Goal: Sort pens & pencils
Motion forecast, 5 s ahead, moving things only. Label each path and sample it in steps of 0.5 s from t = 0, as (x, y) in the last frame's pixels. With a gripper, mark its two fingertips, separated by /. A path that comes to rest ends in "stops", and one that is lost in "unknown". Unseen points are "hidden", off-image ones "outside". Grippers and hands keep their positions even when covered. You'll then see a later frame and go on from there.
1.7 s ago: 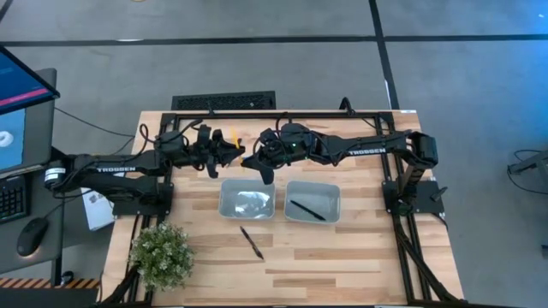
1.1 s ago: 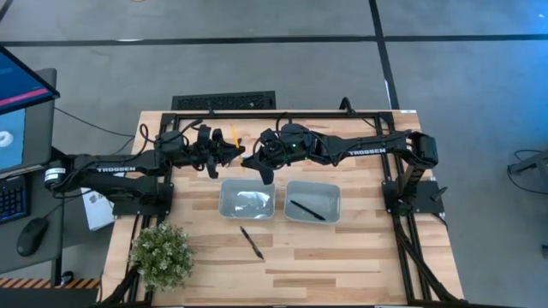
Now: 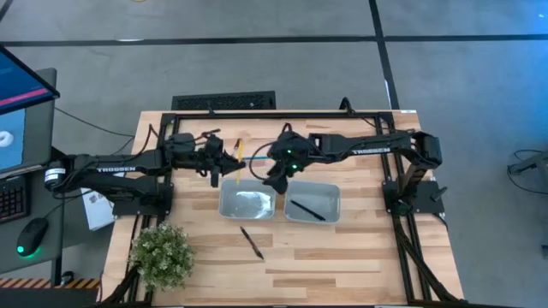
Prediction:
yellow pencil: (240, 162) (241, 173) (242, 185) (243, 196) (245, 203) (246, 208) stops
robot's left gripper: (246, 165)/(246, 165) (240, 181)/(240, 182) (244, 194)/(244, 195) (246, 198)/(246, 198) (245, 202)/(245, 203) (248, 195)/(248, 199) (252, 153)/(252, 157) (233, 117)/(234, 122) (219, 107)/(222, 111) (219, 106)/(223, 110) (229, 111)/(232, 115)
robot's right gripper: (264, 184)/(268, 175) (290, 177)/(296, 168) (288, 166)/(294, 157) (288, 166)/(294, 158) (288, 166)/(294, 158) (288, 166)/(294, 158) (284, 157)/(289, 147) (281, 143)/(286, 133) (282, 130)/(288, 121) (283, 127)/(289, 118) (285, 120)/(292, 112)

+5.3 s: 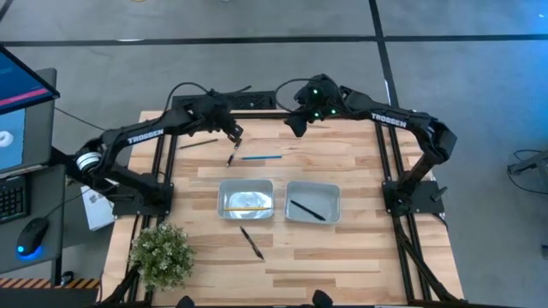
black pen with clear barrel: (234, 152) (234, 152) (234, 152) (234, 152) (234, 152) (234, 152) (234, 152) (234, 152) (235, 148) (243, 130) (263, 115)
robot's left gripper: (232, 118)/(236, 121) (229, 136)/(233, 138) (234, 137)/(237, 140) (241, 137)/(246, 140) (229, 144)/(235, 146) (229, 158)/(235, 160) (229, 158)/(235, 161) (232, 160)/(233, 160) (236, 150)/(237, 151) (238, 135)/(239, 136) (264, 122)/(265, 123)
robot's right gripper: (284, 123)/(290, 115) (278, 120)/(284, 112) (278, 117)/(284, 110) (280, 116)/(285, 107) (280, 115)/(286, 107) (280, 116)/(286, 107) (280, 116)/(286, 107) (280, 116)/(286, 107) (281, 116)/(286, 108) (284, 119)/(289, 110) (302, 122)/(308, 114)

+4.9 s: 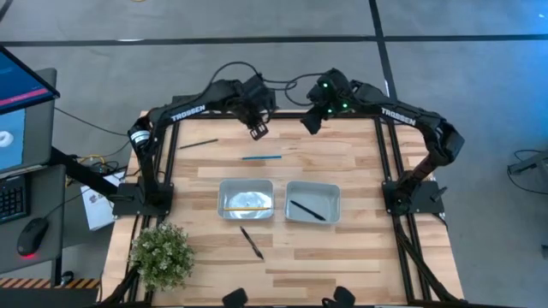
black pen with clear barrel: (261, 114) (268, 118) (275, 123) (282, 127) (286, 126) (289, 126) (293, 126) (297, 127) (298, 127) (299, 127) (306, 137)
robot's left gripper: (259, 122)/(260, 122) (275, 129)/(275, 131) (276, 131)/(276, 132) (277, 126)/(277, 128) (282, 127)/(282, 128) (286, 125)/(286, 126) (288, 124)/(288, 126) (291, 122)/(291, 123) (291, 122)/(291, 124) (292, 121)/(291, 125) (275, 112)/(274, 121)
robot's right gripper: (300, 122)/(306, 115) (311, 124)/(317, 116) (302, 124)/(307, 115) (299, 132)/(302, 121) (298, 135)/(302, 123) (300, 133)/(305, 122) (301, 133)/(305, 123) (302, 131)/(304, 125) (303, 130)/(304, 127) (303, 130)/(304, 127) (309, 139)/(311, 136)

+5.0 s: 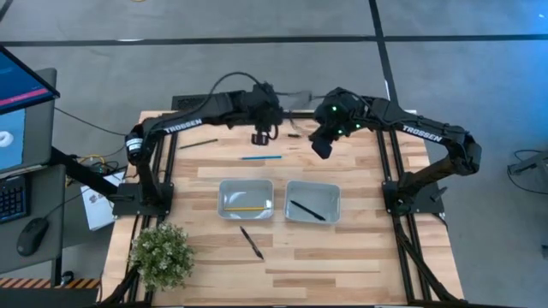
black pen with clear barrel: (306, 137) (308, 166) (316, 184) (314, 193) (312, 202) (310, 208) (309, 218) stops
robot's left gripper: (275, 112)/(274, 121) (270, 114)/(270, 122) (273, 112)/(274, 119) (273, 117)/(275, 125) (274, 120)/(275, 127) (271, 129)/(272, 136) (272, 128)/(273, 135) (268, 121)/(269, 129) (257, 105)/(258, 113) (249, 103)/(251, 110) (249, 110)/(251, 117)
robot's right gripper: (309, 139)/(311, 136) (312, 167)/(313, 165) (320, 185)/(321, 183) (318, 198)/(319, 196) (318, 205)/(319, 203) (314, 210)/(316, 208) (313, 211)/(316, 208) (310, 197)/(313, 192) (303, 153)/(305, 148) (290, 136)/(293, 130) (285, 133)/(288, 127)

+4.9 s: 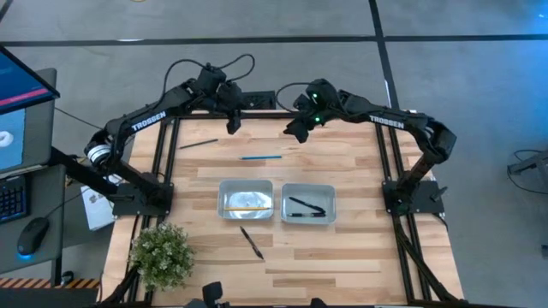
robot's left gripper: (250, 109)/(251, 115) (245, 115)/(248, 121) (253, 118)/(255, 124) (255, 122)/(256, 128) (261, 130)/(262, 133) (262, 132)/(263, 138) (252, 128)/(255, 136) (250, 135)/(253, 142) (250, 138)/(252, 146) (256, 152)/(255, 160) (254, 155)/(253, 161)
robot's right gripper: (283, 133)/(287, 127) (286, 132)/(290, 126) (293, 132)/(296, 126) (294, 132)/(297, 125) (297, 131)/(300, 125) (296, 132)/(299, 126) (302, 135)/(306, 130) (298, 140)/(300, 133) stops

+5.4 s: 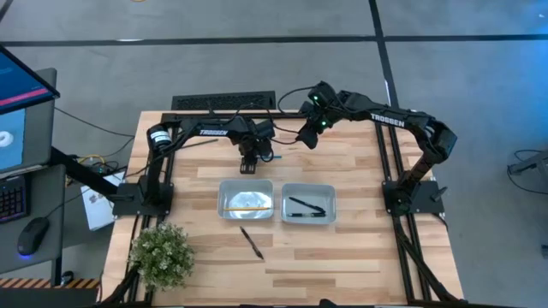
blue pencil: (260, 157) (261, 160) (261, 159) (262, 134) (265, 108) (272, 89) (276, 85) (279, 86) (281, 88) (280, 91) (281, 93)
robot's left gripper: (253, 158)/(253, 162) (253, 160)/(253, 161) (253, 160)/(253, 160) (251, 139)/(251, 139) (260, 107)/(260, 107) (269, 94)/(269, 94) (273, 91)/(274, 91) (277, 96)/(277, 96) (278, 96)/(278, 97) (278, 100)/(277, 103) (256, 98)/(255, 103)
robot's right gripper: (295, 140)/(298, 134) (295, 140)/(298, 134) (296, 140)/(298, 133) (297, 136)/(300, 130) (283, 119)/(287, 114) (279, 94)/(281, 87) (278, 89)/(280, 83) (275, 91)/(276, 86) (274, 92)/(275, 90) (274, 93)/(274, 91) (275, 101)/(275, 99)

